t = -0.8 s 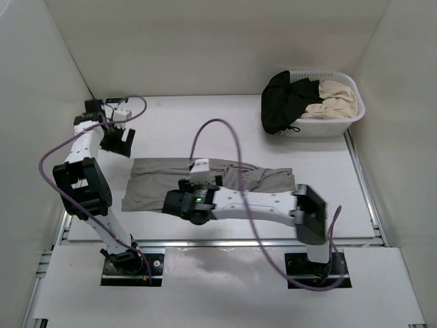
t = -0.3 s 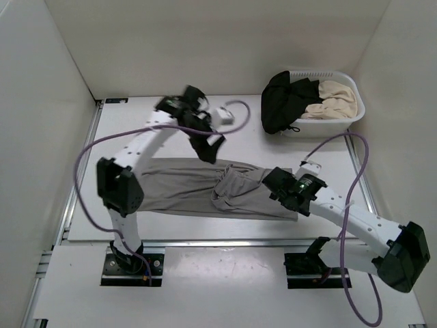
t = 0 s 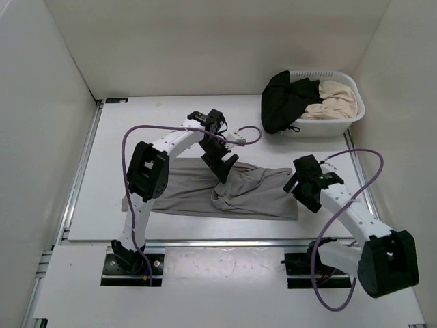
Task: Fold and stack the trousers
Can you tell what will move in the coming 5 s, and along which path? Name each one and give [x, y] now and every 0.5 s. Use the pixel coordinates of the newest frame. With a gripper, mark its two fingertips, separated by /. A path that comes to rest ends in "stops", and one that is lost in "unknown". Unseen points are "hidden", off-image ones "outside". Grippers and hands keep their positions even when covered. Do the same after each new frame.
grey trousers: [207, 189] [207, 189] [207, 189] [207, 189] [208, 189] [235, 189] [257, 188] [243, 189] [231, 190] stops
robot's left gripper: [216, 172]/[225, 183] [228, 180]/[228, 180] [215, 177]/[215, 177] [212, 179]/[212, 179] [209, 175]/[214, 178] [191, 156]/[197, 159] [167, 183]/[173, 185] [183, 185]/[188, 186] [193, 186]/[195, 187] [175, 160]/[180, 161] [188, 161]/[197, 169]
robot's right gripper: [289, 192]/[307, 205] [282, 192]/[297, 203] [283, 192]/[298, 203] [281, 191]/[298, 200] [288, 192]/[288, 192] [306, 185]/[306, 185] [337, 165]/[337, 165] [254, 167]/[254, 167] [217, 175]/[217, 175] [184, 184]/[196, 180] [255, 176]/[270, 180]

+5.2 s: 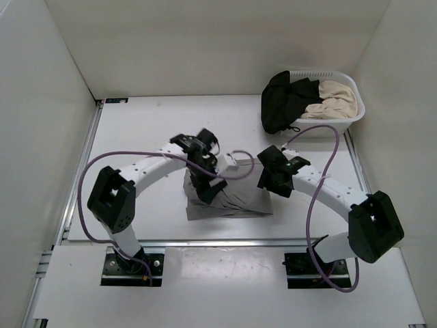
robot's left gripper: [203, 185]/[210, 202] [204, 193]/[206, 196] [190, 208]/[190, 208] [184, 204]/[181, 225] [204, 208]/[203, 227] [214, 186]/[215, 207] [182, 169]/[192, 180] [191, 175]/[191, 175] [187, 157]/[192, 160] [181, 154]/[188, 157] [111, 162]/[130, 162]
robot's right gripper: [264, 187]/[279, 192] [258, 186]/[271, 192] [258, 186]/[268, 193] [260, 186]/[271, 193] [263, 174]/[276, 180] [264, 166]/[278, 172] [269, 202]/[282, 207] [270, 208]/[270, 208] [272, 208]/[280, 212] [273, 176]/[294, 184] [334, 161]/[356, 174]

